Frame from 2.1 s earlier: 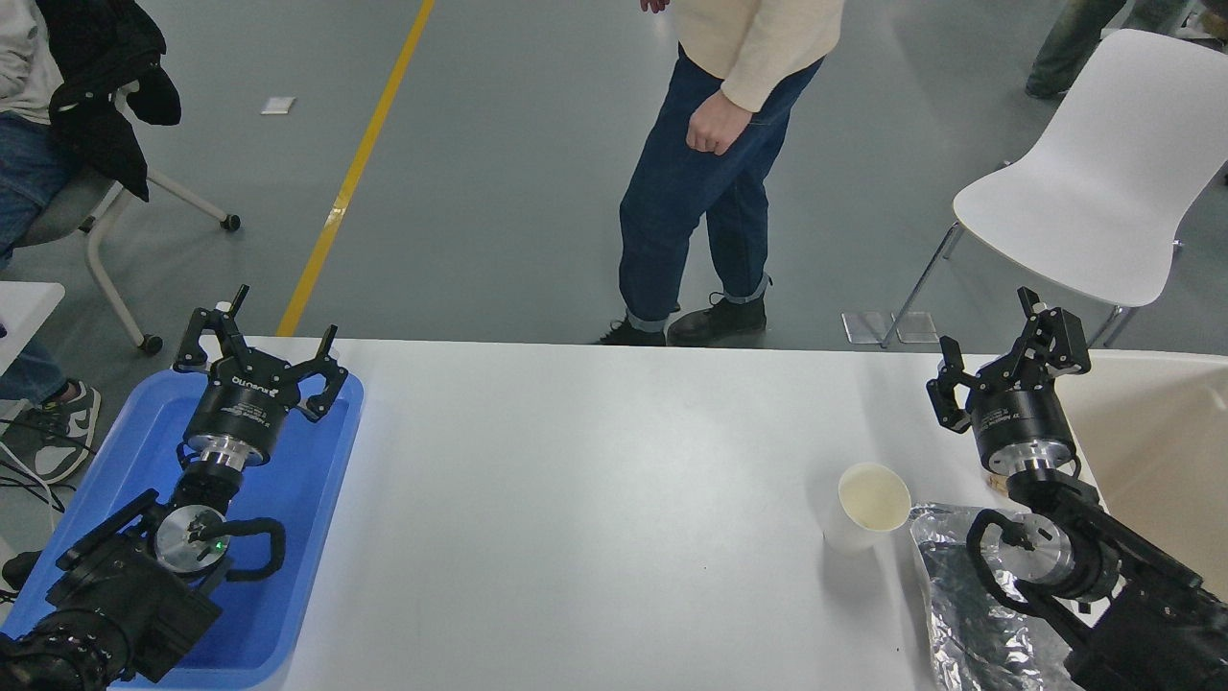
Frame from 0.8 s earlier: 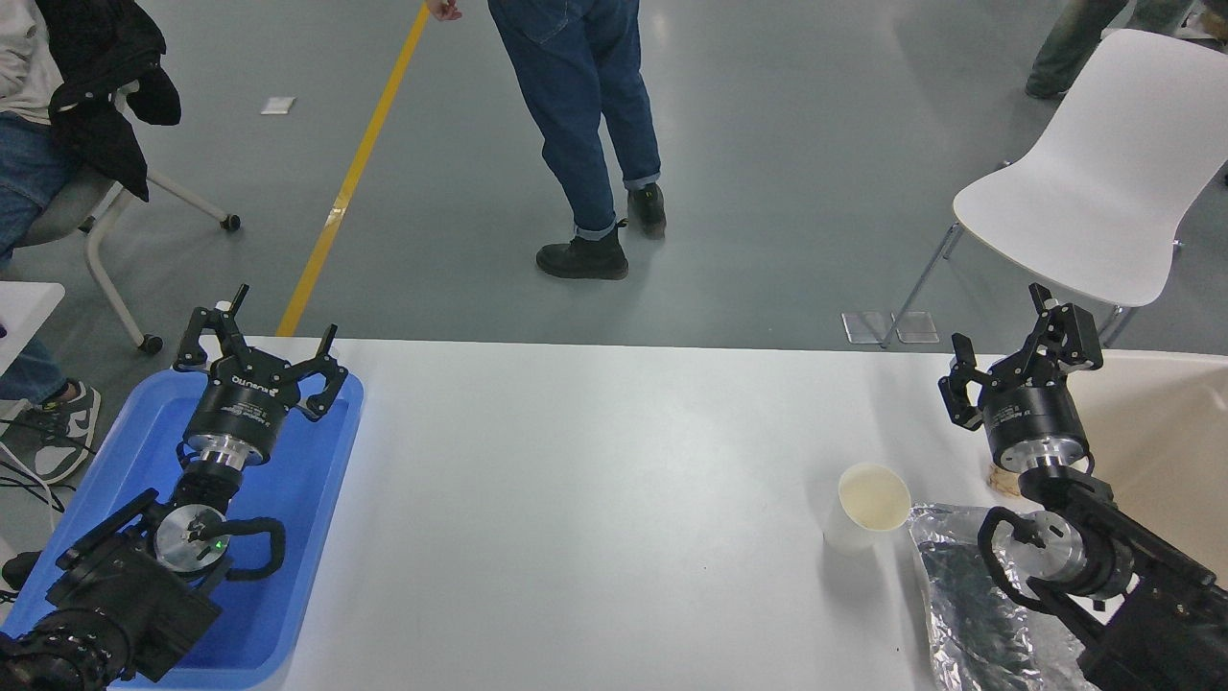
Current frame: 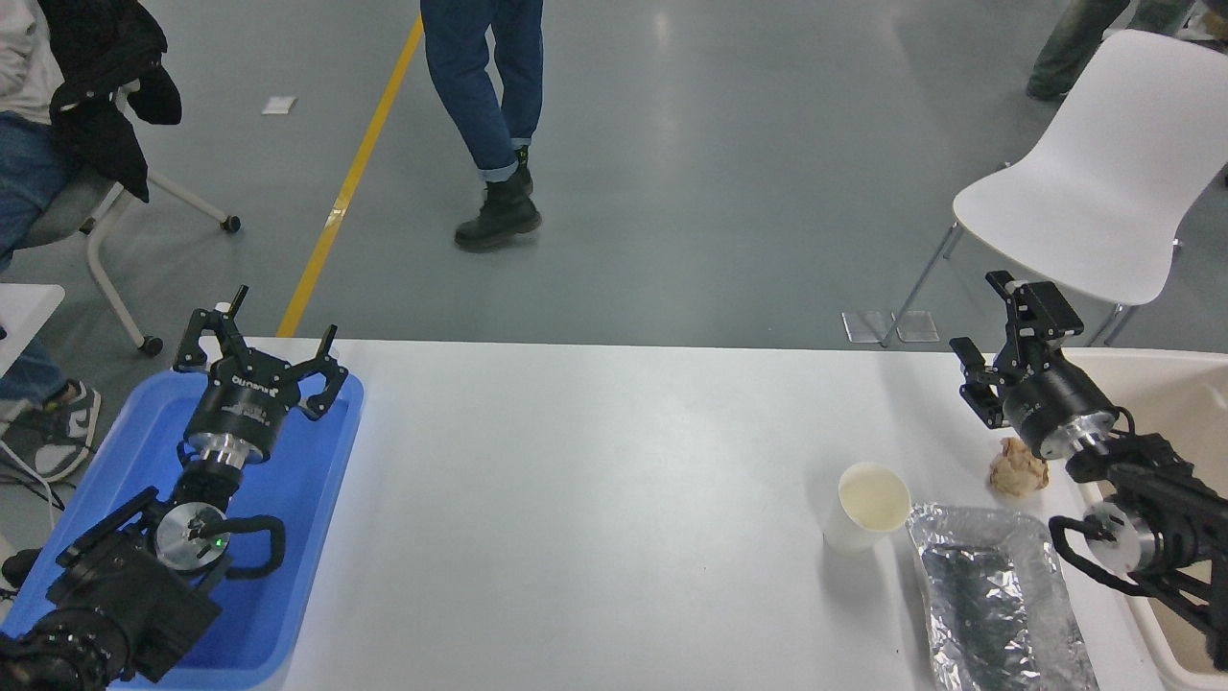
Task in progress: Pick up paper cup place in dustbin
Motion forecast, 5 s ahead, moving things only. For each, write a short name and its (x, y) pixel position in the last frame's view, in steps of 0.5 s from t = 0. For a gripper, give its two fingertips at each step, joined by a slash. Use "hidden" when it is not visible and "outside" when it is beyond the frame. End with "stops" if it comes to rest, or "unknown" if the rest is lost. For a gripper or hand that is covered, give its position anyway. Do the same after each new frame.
robot's right gripper: (976, 282)/(954, 344) (954, 305)/(983, 355) (922, 330)/(985, 367) (912, 339)/(994, 336) (954, 294)/(1057, 272) (926, 283)/(1027, 280) (917, 365)/(1004, 373) (915, 456)/(1009, 457) (889, 473)/(974, 477) (876, 487)/(955, 493) (885, 498)/(919, 501)

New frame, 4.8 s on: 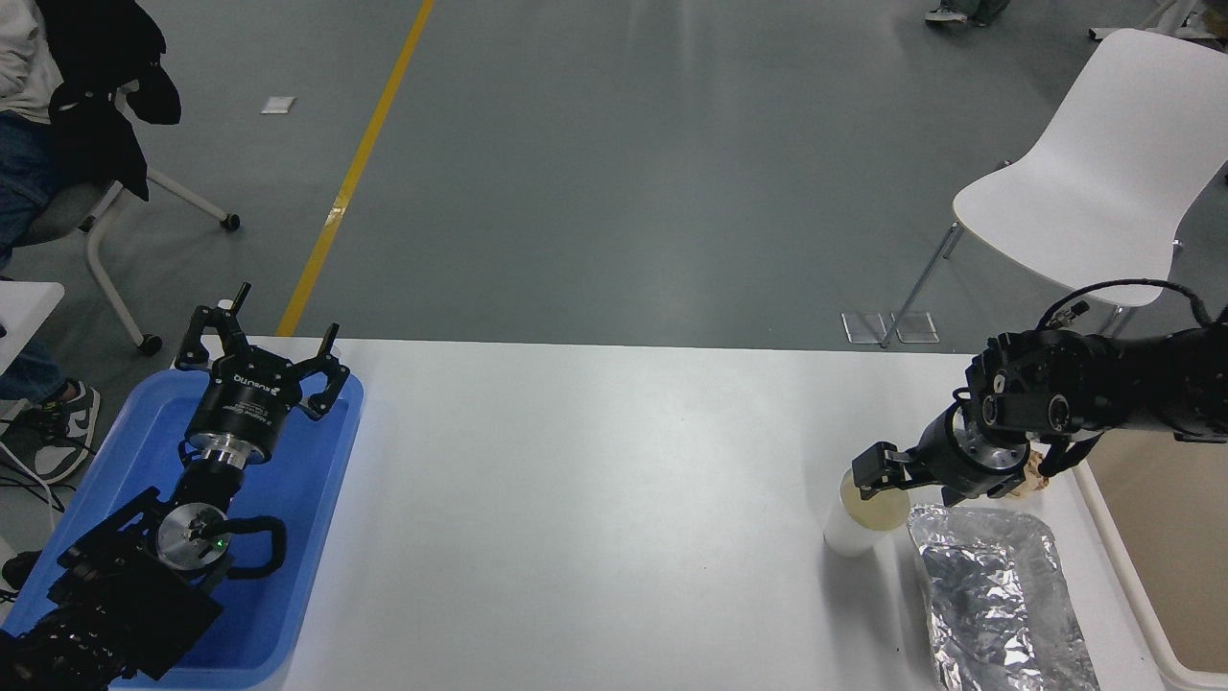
white paper cup: (867, 509) (870, 509) (884, 510) (906, 506) (951, 375) (994, 247) (1052, 227) (1182, 265) hidden hidden hidden
robot's right gripper: (873, 495)/(940, 500) (907, 508)/(907, 508) (913, 520)/(913, 520) (948, 504)/(948, 504) (994, 368)/(994, 368) (1049, 234)/(1049, 234) (1106, 228)/(1106, 228) outside outside outside outside

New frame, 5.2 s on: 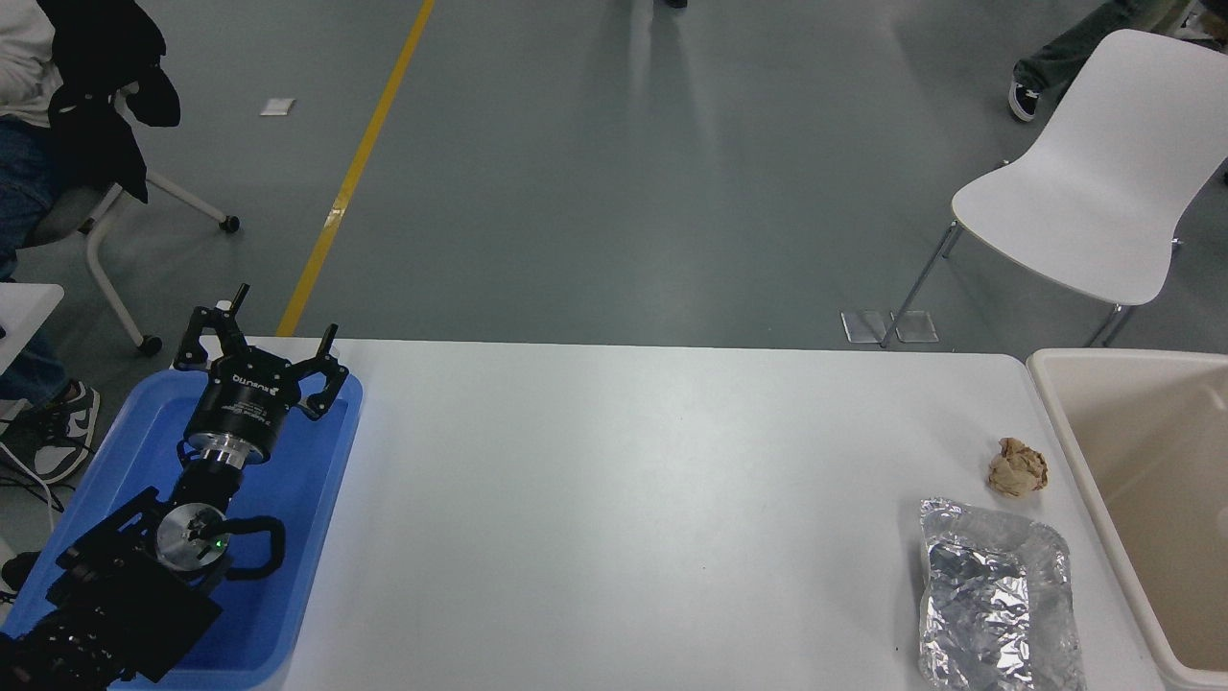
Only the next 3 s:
robot's right gripper: outside outside outside outside (1204, 464)/outside (1148, 443)/outside (1084, 438)/(1192, 462)

